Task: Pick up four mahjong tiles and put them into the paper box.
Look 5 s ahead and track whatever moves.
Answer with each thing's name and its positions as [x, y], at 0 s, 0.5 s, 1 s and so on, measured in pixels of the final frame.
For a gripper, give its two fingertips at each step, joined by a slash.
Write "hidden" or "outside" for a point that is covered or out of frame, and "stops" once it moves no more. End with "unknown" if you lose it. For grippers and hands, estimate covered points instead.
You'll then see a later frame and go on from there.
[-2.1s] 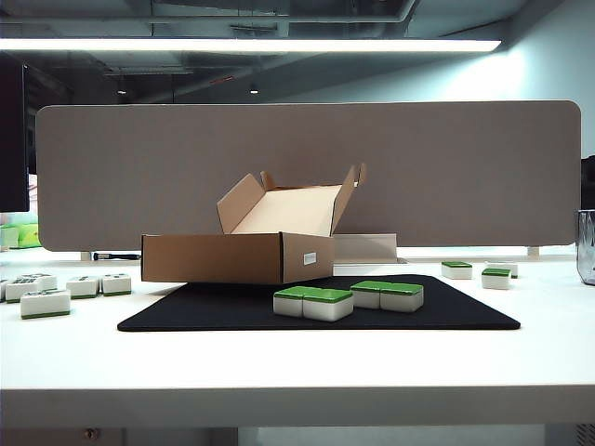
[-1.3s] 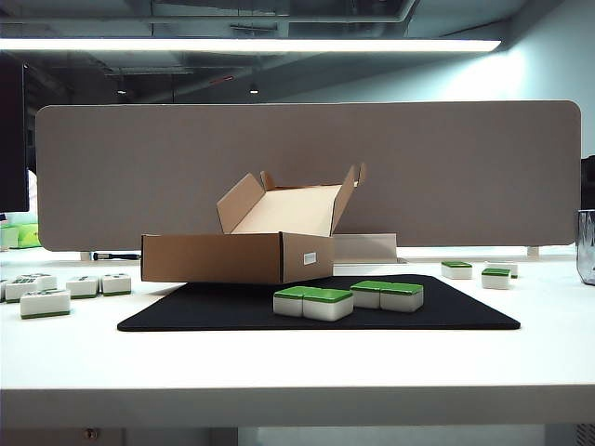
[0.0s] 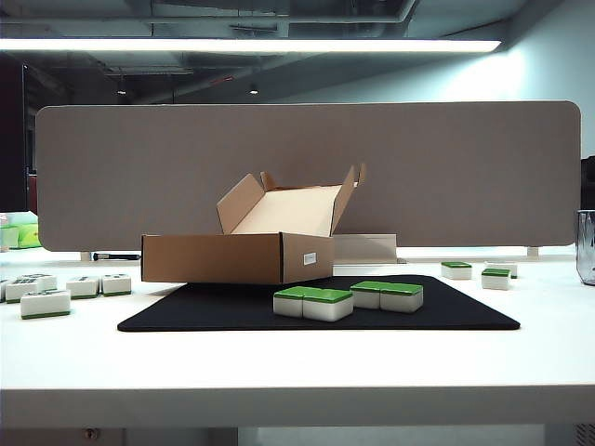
robot's left gripper: outside outside outside outside outside [254, 86]/[255, 85] [318, 165]/[319, 164] [319, 215]/[320, 215] [287, 250]/[314, 250] [280, 261]/[345, 262] [283, 300]/[348, 306]

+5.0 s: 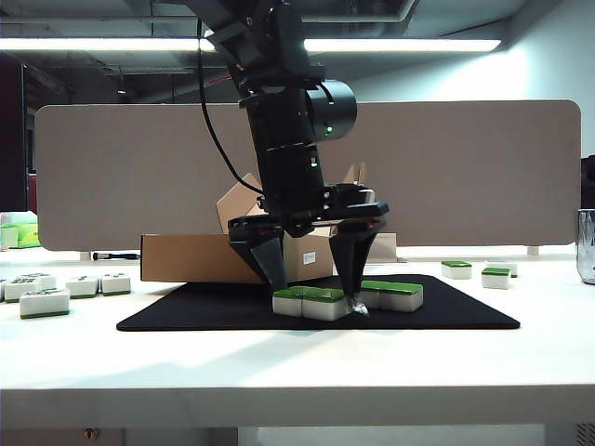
green and white mahjong tile: [296, 301] [297, 296] [310, 204] [229, 181] [204, 230] hidden hidden hidden hidden hidden hidden
green and white mahjong tile: [328, 305] [330, 298] [341, 204] [250, 186] [225, 233] hidden hidden hidden hidden hidden hidden
robot's left gripper: [283, 300]/[348, 306] [293, 298]/[340, 303] [302, 194]/[346, 195] [224, 180]/[260, 187] [202, 233]/[237, 236] [203, 268]/[238, 273] [201, 269]/[240, 274] [197, 268]/[244, 275] [238, 209]/[285, 201] [325, 202]/[380, 187] [346, 250]/[411, 253]

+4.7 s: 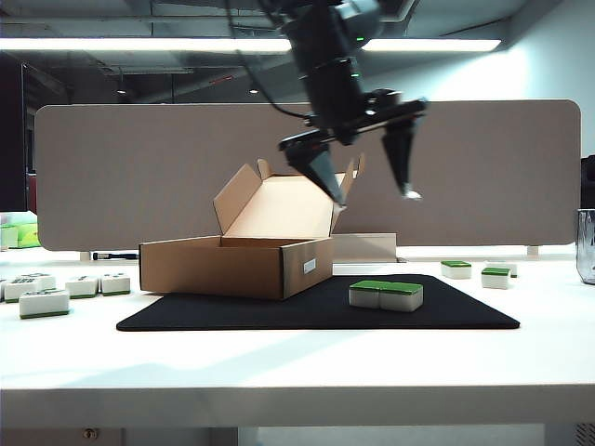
green and white mahjong tile: [370, 295] [370, 295] [365, 285] [325, 244] [254, 208] hidden hidden hidden hidden hidden hidden
green and white mahjong tile: [402, 297] [402, 297] [398, 288] [356, 246] [279, 209] hidden hidden hidden hidden hidden hidden
robot's left gripper: [341, 205]/[401, 197] [340, 275]/[405, 281] [348, 294]/[413, 302] [357, 202]/[403, 201] [250, 202]/[287, 203] [258, 268]/[295, 268] [255, 279]/[293, 280] [250, 272]/[295, 273] [246, 246]/[291, 245] [156, 117]/[203, 109] outside

